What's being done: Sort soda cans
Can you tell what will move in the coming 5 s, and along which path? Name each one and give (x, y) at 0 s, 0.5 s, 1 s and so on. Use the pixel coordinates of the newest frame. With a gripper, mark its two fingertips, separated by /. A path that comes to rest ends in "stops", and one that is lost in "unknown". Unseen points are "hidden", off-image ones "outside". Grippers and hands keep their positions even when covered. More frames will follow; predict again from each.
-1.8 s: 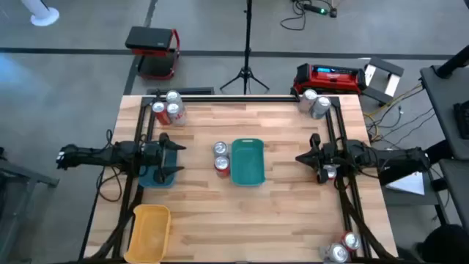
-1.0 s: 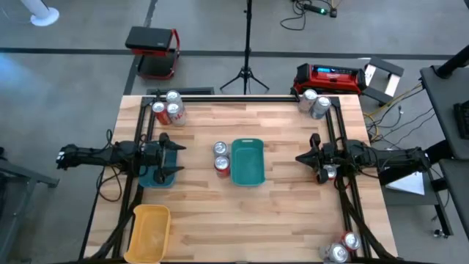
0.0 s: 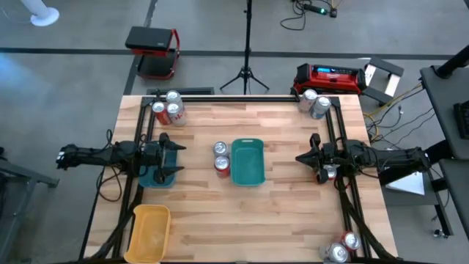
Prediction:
silver soda can: hidden hidden hidden (315, 161) (315, 161) (315, 161) (309, 155) (279, 143) (260, 141) (248, 150) (251, 150)
right gripper: (295, 158)/(295, 159) (298, 152)/(296, 157) (300, 146)/(297, 155) (307, 145)/(302, 159) (317, 151)/(310, 167) (319, 153)/(311, 167) (313, 147)/(306, 161) (283, 135)/(278, 150) (264, 133)/(261, 147) (251, 141)/(250, 155) (252, 142)/(251, 156)

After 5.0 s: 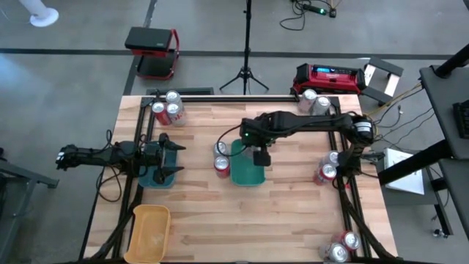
left gripper: (186, 148)/(185, 168) (186, 148)/(185, 168) (186, 148)/(185, 168) (186, 148)/(185, 168) (186, 148)/(185, 168) (186, 148)/(185, 168) (185, 147)/(184, 166) (184, 145)/(182, 164) (182, 142)/(179, 161) (180, 138)/(177, 157) (181, 137)/(178, 155)
right gripper: (252, 142)/(251, 156) (253, 142)/(252, 156) (253, 142)/(253, 156) (254, 141)/(253, 156) (255, 139)/(252, 156) (257, 134)/(253, 154) (269, 148)/(269, 168) (292, 193)/(299, 209) (314, 236)/(325, 250) (324, 241)/(334, 257) (330, 243)/(338, 260)

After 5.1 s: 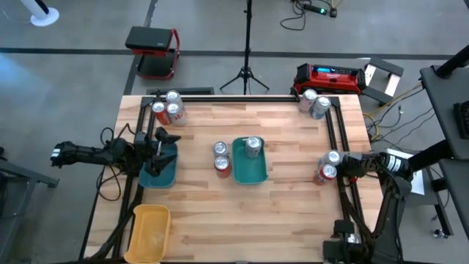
silver soda can: hidden hidden hidden hidden (264, 172) hidden hidden hidden hidden (254, 160) (254, 160)
left gripper: (182, 137)/(178, 155) (186, 139)/(183, 156) (188, 138)/(185, 155) (196, 140)/(194, 157) (205, 142)/(202, 160) (216, 149)/(216, 168) (220, 157)/(221, 178) (219, 160)/(221, 182) stops
right gripper: (331, 243)/(338, 260) (332, 245)/(336, 260) (330, 246)/(334, 260) (303, 212)/(307, 226) (276, 178)/(279, 193) (258, 160)/(260, 175) (252, 156)/(253, 170) (253, 153)/(253, 168) (254, 151)/(253, 168) (254, 147)/(252, 166) (256, 148)/(253, 166)

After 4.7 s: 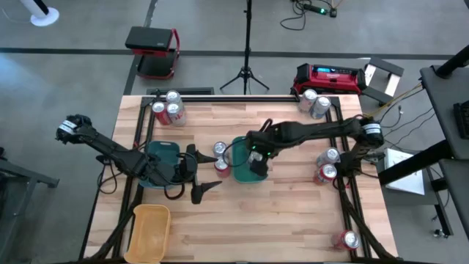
silver soda can: (254, 160) (254, 160) (252, 160) (247, 161) (243, 160) (239, 158) (240, 158) (240, 158) (240, 155) (239, 151) (239, 149)
right gripper: (255, 145)/(251, 164) (256, 149)/(254, 167) (256, 153)/(255, 169) (250, 154)/(250, 168) (245, 154)/(246, 167) (244, 154)/(244, 166) (244, 154)/(243, 166) (243, 154)/(241, 166) (242, 153)/(239, 165) stops

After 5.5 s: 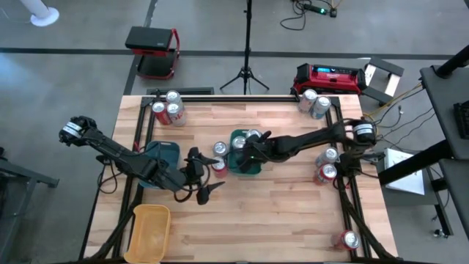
silver Diet Coke can: (177, 114) (177, 114) (177, 114) (177, 114) (177, 114) (177, 115) (179, 116) (182, 116) (185, 116) (187, 117) (189, 118)
left gripper: (220, 161)/(225, 182) (202, 140)/(203, 156) (185, 118)/(182, 130) (176, 105)/(169, 114) (180, 103)/(167, 110) (183, 108)/(170, 116) (184, 111)/(173, 119) (187, 110)/(175, 119) (190, 110)/(177, 119) (192, 110)/(180, 119) (194, 111)/(182, 120)
right gripper: (241, 150)/(239, 161) (257, 152)/(254, 163) (272, 153)/(269, 165) (274, 158)/(270, 171) (268, 162)/(264, 175) (266, 162)/(262, 176) (266, 162)/(262, 176) (266, 164)/(263, 177) stops

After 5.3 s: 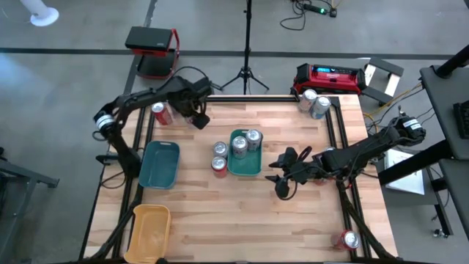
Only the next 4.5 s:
silver Diet Coke can: (191, 118) hidden hidden hidden hidden (254, 161) (254, 160) (255, 158) (253, 158) (249, 160)
left gripper: (196, 111)/(183, 120) (219, 129)/(210, 140) (242, 146)/(237, 160) (248, 149)/(244, 163) (252, 152)/(248, 166) (254, 152)/(250, 166) (254, 149)/(249, 168) (249, 146)/(243, 167) (241, 149)/(235, 171) (232, 153)/(228, 175)
right gripper: (268, 166)/(265, 177) (274, 165)/(271, 176) (280, 164)/(277, 175) (282, 166)/(278, 177) (281, 167)/(277, 178) (279, 168)/(276, 179) (279, 162)/(275, 172) (275, 157)/(271, 166) (269, 154)/(265, 163) (263, 150)/(260, 162)

